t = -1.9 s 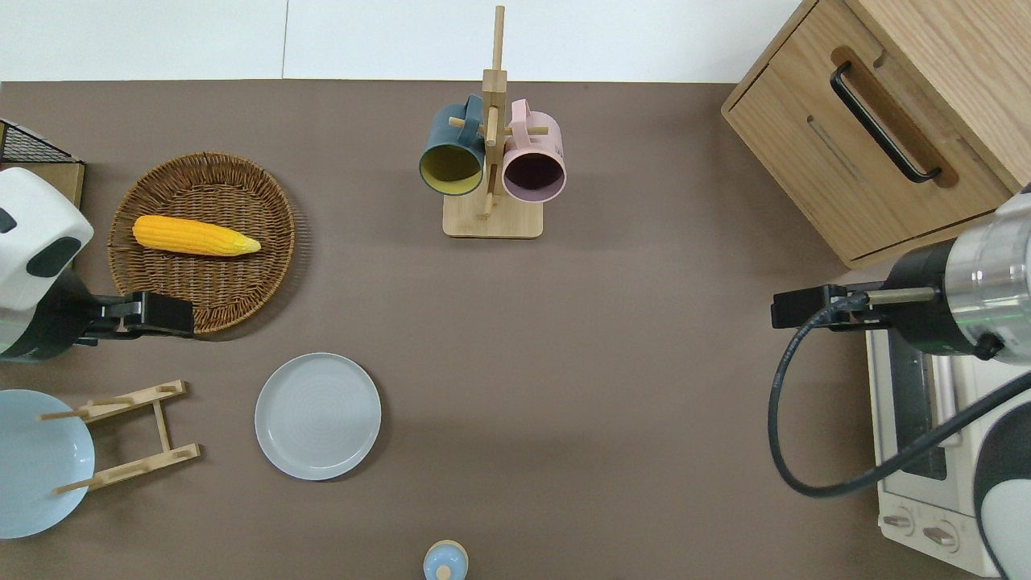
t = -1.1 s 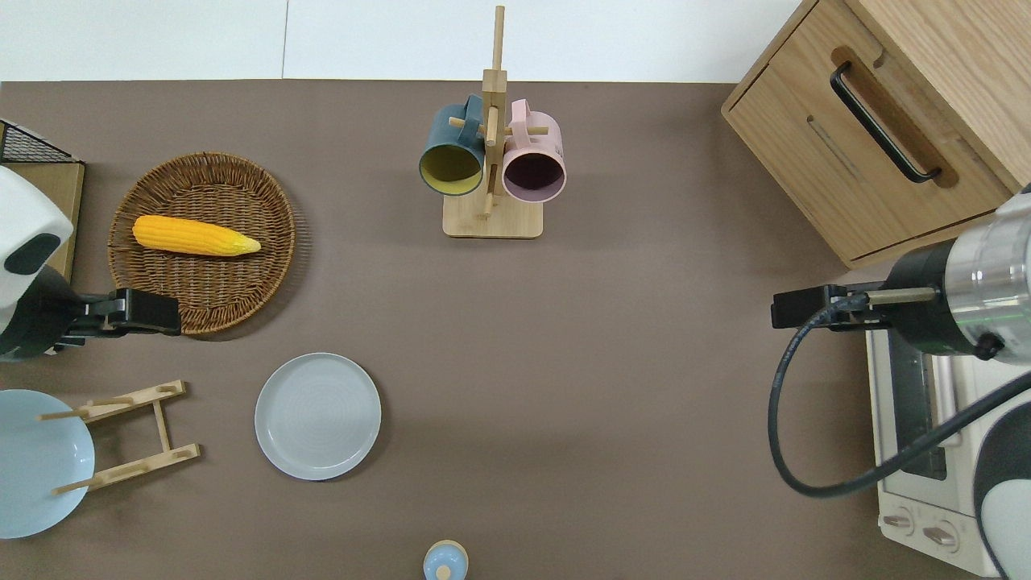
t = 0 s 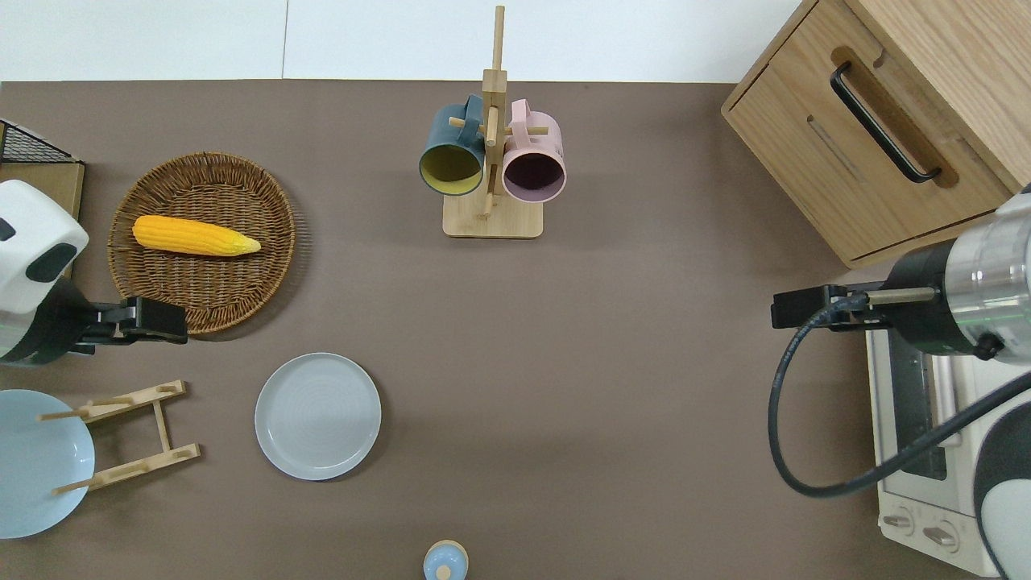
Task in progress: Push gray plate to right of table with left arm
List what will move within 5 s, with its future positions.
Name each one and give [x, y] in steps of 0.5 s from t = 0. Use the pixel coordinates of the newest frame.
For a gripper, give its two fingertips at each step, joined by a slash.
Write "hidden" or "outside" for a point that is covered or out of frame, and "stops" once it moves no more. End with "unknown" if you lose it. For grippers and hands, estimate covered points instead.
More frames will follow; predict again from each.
gray plate: [317, 416] [317, 416] [317, 416] [317, 416] [317, 416] [317, 416] [318, 414] [319, 406] [319, 406] [347, 406] [398, 411]
robot's left gripper: [184, 338]/[98, 349] [234, 373]/[159, 382] [248, 404]/[180, 414] [265, 408]/[204, 418] [283, 405]/[228, 415] [279, 409]/[239, 416] [270, 415]/[257, 417] [265, 415]/[263, 416] [265, 415]/[263, 415] [292, 416]/[290, 416] [341, 422]/[339, 422]

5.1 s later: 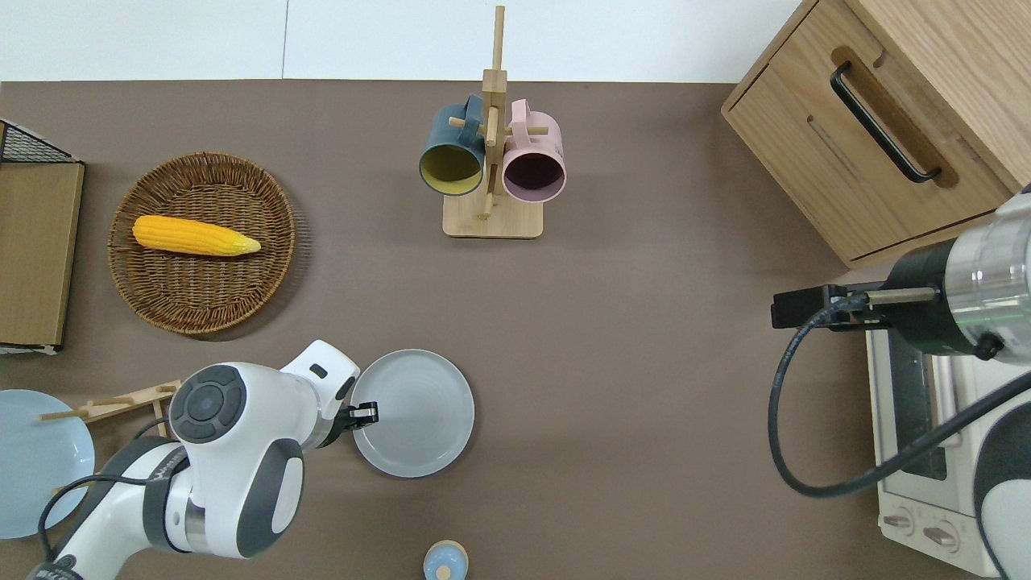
gray plate: [412, 412] [456, 414] [499, 412] [536, 412] [570, 411] [588, 410] stops
robot's left gripper: [355, 424]/[353, 424] [402, 428]/[401, 428] [446, 431]/[445, 431] [482, 429]/[481, 429] [517, 432]/[516, 432] [534, 429]/[533, 430] [540, 431]/[538, 431] [552, 429]/[522, 438] [549, 429]/[493, 440] [495, 399]/[436, 405] [414, 371]/[353, 376]

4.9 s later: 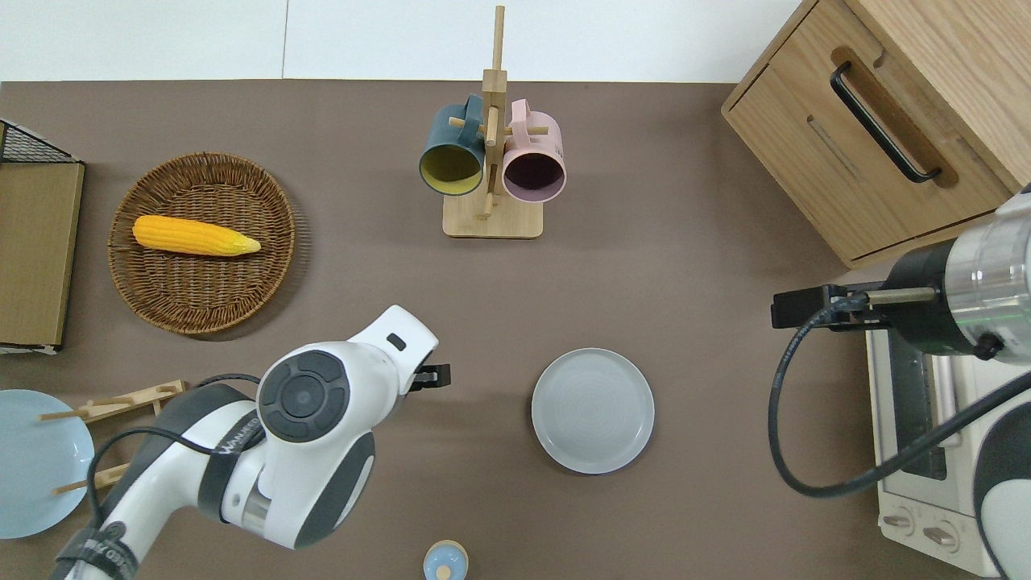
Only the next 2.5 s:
robot's left gripper: [427, 375]/[366, 380] [342, 351]/[278, 354] [252, 346]/[178, 346] [195, 346]/[109, 348] [146, 364]/[45, 366] [152, 364]/[49, 366]

